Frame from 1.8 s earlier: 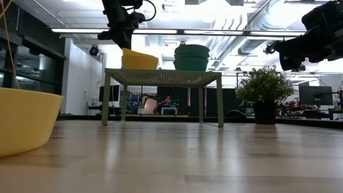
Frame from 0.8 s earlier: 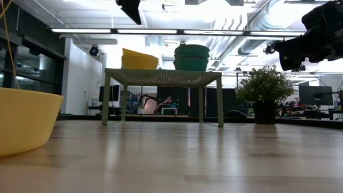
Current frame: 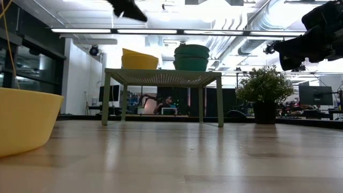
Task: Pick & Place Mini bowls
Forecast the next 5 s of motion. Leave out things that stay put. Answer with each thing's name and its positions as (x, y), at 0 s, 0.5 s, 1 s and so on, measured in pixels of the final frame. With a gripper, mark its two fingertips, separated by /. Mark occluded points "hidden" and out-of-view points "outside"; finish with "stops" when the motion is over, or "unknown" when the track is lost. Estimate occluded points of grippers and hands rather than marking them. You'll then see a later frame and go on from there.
robot's left gripper: (145, 18)/(145, 20) (134, 34)/(134, 36) (134, 49)/(134, 50) (138, 40)/(138, 40) (137, 40)/(137, 39) (133, 29)/(131, 25) (101, 32)/(98, 27) (50, 37)/(43, 28) (32, 44)/(26, 33) (33, 74)/(19, 68) (24, 89)/(4, 86)

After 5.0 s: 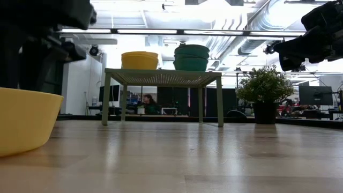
yellow mini bowl: (16, 121) (14, 121) (17, 94) (65, 45) (106, 7) (120, 14) (136, 28) (142, 50) (140, 54) (141, 53) (141, 56)
robot's left gripper: (24, 89)/(4, 86) (1, 105)/outside outside (73, 31)/(73, 31) (111, 8)/(111, 8) (121, 5)/(121, 5) (131, 30)/(131, 30) (132, 50)/(132, 50) (128, 54)/(128, 54) (129, 53)/(129, 53) (130, 53)/(133, 52)

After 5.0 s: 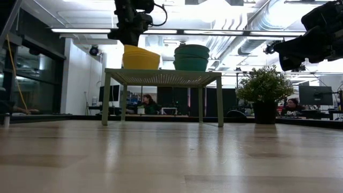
robot's left gripper: (130, 53)/(133, 52) (131, 53)/(135, 51) (138, 51)/(141, 48) (135, 52)/(142, 47) (132, 42)/(136, 41) (151, 33)/(151, 32) (165, 32)/(166, 32) (161, 33)/(161, 33) (159, 29)/(159, 30) (146, 42)/(146, 43) (143, 47)/(143, 48)

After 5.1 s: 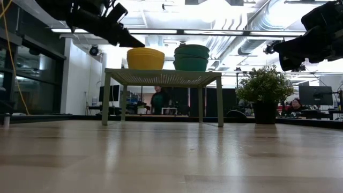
robot's left gripper: (144, 44)/(144, 45) (142, 43)/(142, 43) (137, 27)/(136, 27) (135, 9)/(134, 9) (132, 17)/(132, 17) (113, 34)/(112, 34) (98, 21)/(96, 21) (88, 29)/(86, 29) (85, 44)/(82, 45) stops

